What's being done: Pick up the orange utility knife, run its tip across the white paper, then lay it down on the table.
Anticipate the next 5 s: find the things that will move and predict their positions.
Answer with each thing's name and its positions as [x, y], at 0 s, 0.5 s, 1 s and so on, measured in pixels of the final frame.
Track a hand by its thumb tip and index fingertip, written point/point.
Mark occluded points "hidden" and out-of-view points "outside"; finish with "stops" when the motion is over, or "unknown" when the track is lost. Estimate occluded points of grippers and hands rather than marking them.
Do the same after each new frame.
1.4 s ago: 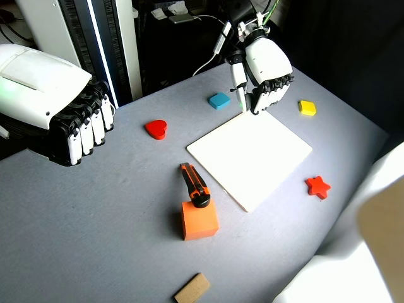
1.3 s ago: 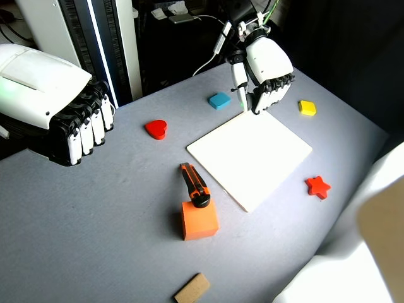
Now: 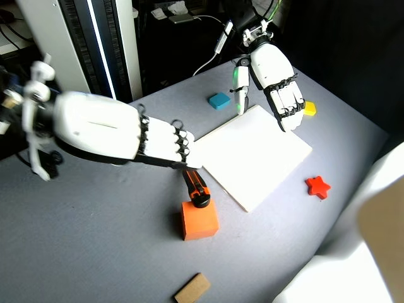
orange and black utility knife: [195, 185] [195, 185] [195, 185] [195, 185] [195, 185] hidden hidden hidden hidden [237, 153] [243, 145]
orange cube: [199, 220] [199, 220] [199, 220] [199, 220] [199, 220] [195, 221] [185, 221] [179, 221] stops
left robot hand: [131, 159]/[193, 144] [152, 172]/[206, 155] [164, 185]/[220, 167] [176, 189]/[228, 170] [184, 193]/[232, 177] [191, 191]/[218, 183] [189, 192]/[204, 184] [201, 189]/[212, 178] [229, 183]/[235, 170] [251, 176]/[251, 162] [262, 163]/[256, 152]
right robot hand: [241, 114]/[284, 131] [234, 117]/[276, 136] [230, 118]/[272, 139] [234, 119]/[276, 139] [233, 119]/[276, 139] [234, 119]/[276, 139] [234, 119]/[276, 139] [237, 120]/[280, 139] [255, 121]/[299, 138] [274, 122]/[318, 136] [278, 122]/[323, 135]

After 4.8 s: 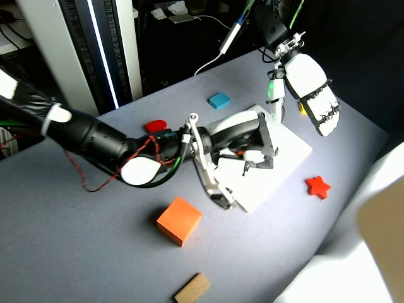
orange and black utility knife: [241, 150] [246, 138] [243, 134] [234, 136] [223, 141] [227, 126] [217, 127] [192, 148] [166, 169] [156, 174] [150, 174]
left robot hand: [259, 169]/[254, 158] [265, 154]/[258, 144] [262, 149]/[255, 140] [254, 150]/[247, 141] [243, 155]/[236, 146] [247, 141]/[240, 131] [233, 141]/[232, 131] [199, 159]/[207, 148] [165, 177]/[183, 165] [153, 173]/[182, 163] [146, 163]/[187, 157]
right robot hand: [278, 122]/[323, 135] [278, 122]/[323, 135] [281, 122]/[326, 134] [285, 122]/[330, 133] [284, 122]/[330, 133] [284, 122]/[329, 133] [273, 123]/[317, 136] [255, 124]/[297, 142] [237, 125]/[277, 147] [233, 125]/[271, 148] [232, 125]/[268, 148]

